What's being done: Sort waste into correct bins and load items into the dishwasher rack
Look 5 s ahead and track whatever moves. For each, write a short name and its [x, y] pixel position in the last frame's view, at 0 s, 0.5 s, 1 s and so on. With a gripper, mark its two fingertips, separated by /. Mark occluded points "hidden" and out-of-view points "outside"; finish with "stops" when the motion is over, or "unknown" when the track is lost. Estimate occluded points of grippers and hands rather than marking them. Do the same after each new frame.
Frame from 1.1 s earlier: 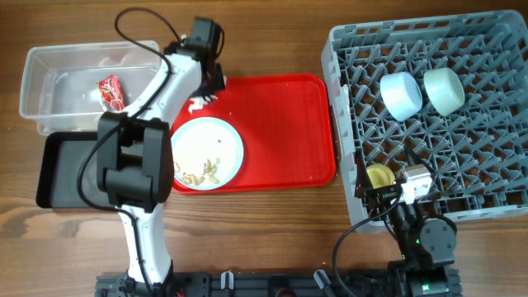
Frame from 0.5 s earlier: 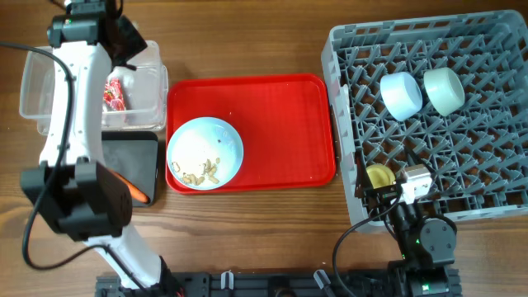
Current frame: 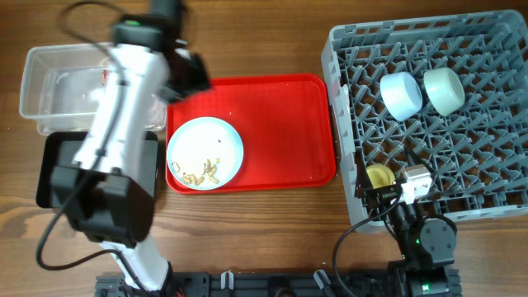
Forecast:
light blue plate: [205, 153] [205, 153] [205, 153] [207, 151] [210, 149] [181, 147] [148, 150] [120, 149] [111, 147] [104, 142] [146, 110]
rice and peanut shells: [198, 165] [198, 165] [198, 165] [200, 163] [203, 160] [175, 160] [149, 165] [122, 171] [109, 173] stops
robot's left gripper: [187, 98]/[209, 91] [244, 147]/[249, 148] [239, 153]/[245, 154] [240, 155]/[240, 155] [246, 154]/[246, 154] [217, 142]/[218, 142] [180, 136]/[180, 136] [133, 131]/[133, 131] [111, 136]/[111, 136] [93, 138]/[93, 138] [126, 121]/[126, 121]

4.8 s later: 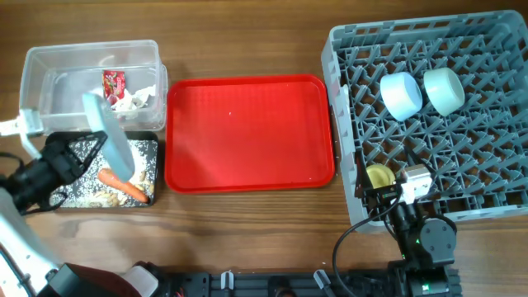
light blue plate: [109, 137] [219, 58] [318, 61] [355, 67] [356, 74] [363, 77] stops
robot's left gripper: [105, 133]/[105, 133] [213, 64]/[213, 64] [348, 44]/[348, 44] [358, 48]/[358, 48] [352, 67]/[361, 61] [251, 82]/[283, 66] [125, 135]/[173, 127] [100, 166]/[149, 152] [129, 168]/[169, 160] [136, 170]/[174, 162] [136, 170]/[174, 162]

